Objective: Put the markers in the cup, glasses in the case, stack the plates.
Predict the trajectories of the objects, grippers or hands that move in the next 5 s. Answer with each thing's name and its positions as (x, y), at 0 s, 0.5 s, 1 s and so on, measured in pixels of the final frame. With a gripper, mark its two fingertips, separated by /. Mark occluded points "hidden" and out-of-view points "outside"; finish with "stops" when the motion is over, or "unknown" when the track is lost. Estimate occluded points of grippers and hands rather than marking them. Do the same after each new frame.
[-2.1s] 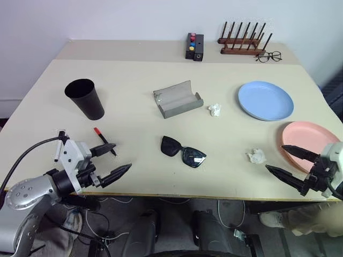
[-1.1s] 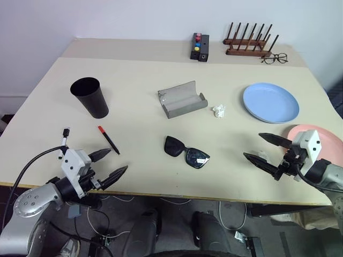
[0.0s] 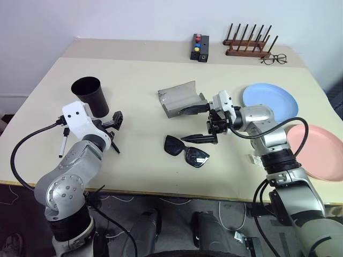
black marker with red cap: (108, 140) (108, 140) (108, 140) (105, 141) hidden hidden hidden (112, 135) (122, 99) (85, 50) (57, 40)
white marker with black cap: (63, 143) (63, 143) (63, 143) (59, 145) (57, 146) (56, 146) (56, 146) (58, 145) (56, 146) (56, 146) hidden
left gripper: (87, 109)/(120, 112) (82, 118)/(110, 117) (88, 138)/(111, 132) (91, 142)/(111, 133) (93, 141)/(108, 135) (97, 140)/(107, 136) (101, 139)/(106, 137) (108, 132)/(113, 130) (118, 93)/(122, 91) (80, 43)/(85, 41) (51, 30)/(56, 29)
right gripper: (178, 112)/(181, 139) (167, 111)/(169, 138) (167, 108)/(168, 133) (168, 108)/(169, 133) (169, 107)/(170, 132) (168, 106)/(169, 131) (167, 104)/(169, 130) (169, 102)/(169, 127) (171, 97)/(171, 123) (169, 90)/(168, 118) (166, 83)/(164, 110)

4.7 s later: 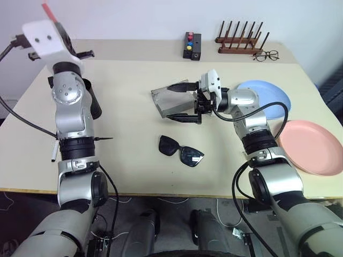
black marker with red cap: (60, 31) (56, 46) (61, 61) hidden (78, 94) (78, 94) (78, 94) (79, 94) (80, 94) (81, 94) (76, 96)
left gripper: (55, 23)/(59, 22) (49, 35)/(53, 34) (54, 50)/(60, 49) (54, 61)/(76, 59) (29, 57)/(70, 55) (10, 83)/(50, 85) (13, 124)/(45, 132) (25, 132)/(54, 139) (38, 141)/(63, 147) (47, 143)/(68, 148) (51, 144)/(61, 146)
right gripper: (166, 88)/(166, 116) (166, 81)/(163, 106) (166, 78)/(162, 102) (167, 78)/(162, 102) (169, 78)/(164, 102) (171, 85)/(166, 108) (172, 93)/(168, 116) (169, 100)/(167, 126) (165, 108)/(167, 135) (163, 111)/(166, 138) (164, 109)/(166, 136)

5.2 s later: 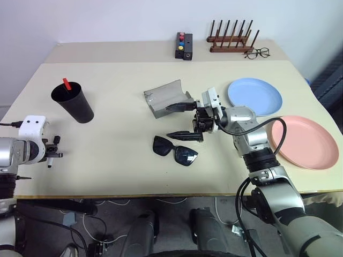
black marker with red cap: (73, 97) (78, 95) (79, 94) (81, 94) (81, 94) (81, 94) (81, 94) (88, 97) stops
white marker with black cap: (53, 152) (80, 143) (74, 80) (56, 22) (19, 42) (28, 58) (50, 65) hidden hidden hidden hidden
left gripper: (53, 147)/(57, 148) (81, 139)/(85, 141) (72, 77)/(77, 77) (53, 22)/(58, 20) (14, 39)/(20, 37) (24, 54)/(29, 52) (46, 60)/(50, 58) (44, 69)/(73, 62) (106, 78)/(127, 83) (165, 86)/(178, 101) (175, 99)/(186, 112)
right gripper: (165, 108)/(166, 135) (165, 105)/(166, 132) (173, 89)/(170, 114) (177, 76)/(172, 100) (176, 78)/(171, 101) (176, 79)/(171, 102) (176, 77)/(171, 100) (177, 77)/(171, 100) (200, 82)/(190, 103) (220, 87)/(206, 105) (228, 87)/(212, 106)

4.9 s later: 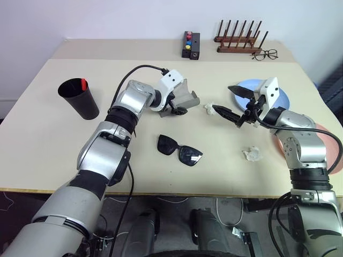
black marker with red cap: (87, 96) (88, 96) (88, 96) (88, 96) (88, 96) (88, 96) (88, 96) (88, 96) (88, 96) (94, 95) (95, 95)
gray glasses case: (174, 99) (176, 99) (176, 100) (179, 101) (181, 101) (181, 101) (181, 101) (179, 101) (172, 99) (166, 106) (170, 112)
left gripper: (175, 96)/(188, 111) (174, 108)/(179, 113) (169, 111)/(172, 114) (175, 110)/(179, 113) (185, 92)/(191, 97) (194, 94)/(205, 102) (183, 106)/(195, 115) (181, 110)/(186, 114) (170, 110)/(174, 113) (157, 118)/(160, 121) (158, 123)/(161, 126)
right gripper: (227, 87)/(212, 105) (229, 88)/(213, 106) (229, 87)/(213, 105) (229, 87)/(213, 105) (230, 86)/(214, 104) (232, 85)/(216, 103) (232, 85)/(216, 103) (237, 97)/(223, 115) (253, 104)/(240, 125) (265, 110)/(250, 130) (269, 113)/(253, 133)

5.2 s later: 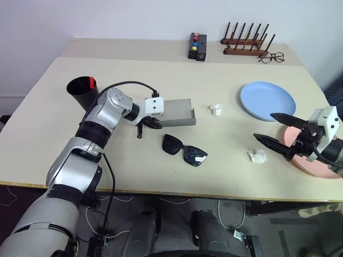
black sunglasses: (184, 150) (184, 150) (184, 150) (185, 151) (185, 151) (185, 151) (186, 151) (187, 148) (187, 140) (182, 108) (170, 112)
left gripper: (160, 125)/(162, 128) (161, 126)/(162, 131) (164, 119)/(163, 135) (175, 113)/(172, 135) (189, 125)/(180, 146) (190, 135)/(178, 153) (190, 140)/(179, 156) (189, 142)/(182, 151) (187, 137)/(185, 140) (182, 105)/(181, 108) (171, 110)/(170, 112)
right gripper: (270, 114)/(254, 134) (269, 117)/(253, 136) (268, 117)/(251, 136) (269, 121)/(252, 140) (272, 135)/(257, 154) (265, 139)/(257, 165) (251, 138)/(245, 165) (248, 136)/(241, 163) (245, 132)/(237, 158) (239, 118)/(231, 142) (233, 116)/(223, 139)

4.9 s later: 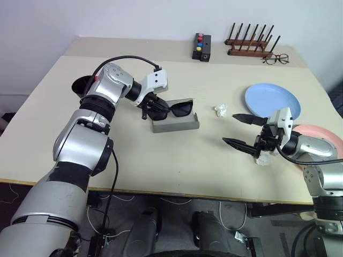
black sunglasses: (170, 111) (172, 116) (176, 119) (175, 120) (175, 120) (175, 120) (175, 120) hidden hidden hidden hidden
left gripper: (170, 109)/(169, 111) (172, 114)/(171, 116) (176, 118)/(175, 121) (176, 109)/(177, 127) (170, 72)/(171, 74) (160, 93)/(161, 95) (176, 113)/(178, 116) (193, 121)/(194, 123) (213, 111)/(217, 122) (210, 118)/(218, 140) (209, 123)/(215, 145)
right gripper: (232, 115)/(222, 138) (236, 118)/(225, 140) (238, 119)/(227, 141) (238, 117)/(227, 139) (241, 115)/(228, 136) (257, 123)/(244, 144) (256, 123)/(243, 145) (271, 121)/(253, 139) (295, 117)/(272, 130) (299, 130)/(278, 140) (295, 143)/(274, 152)

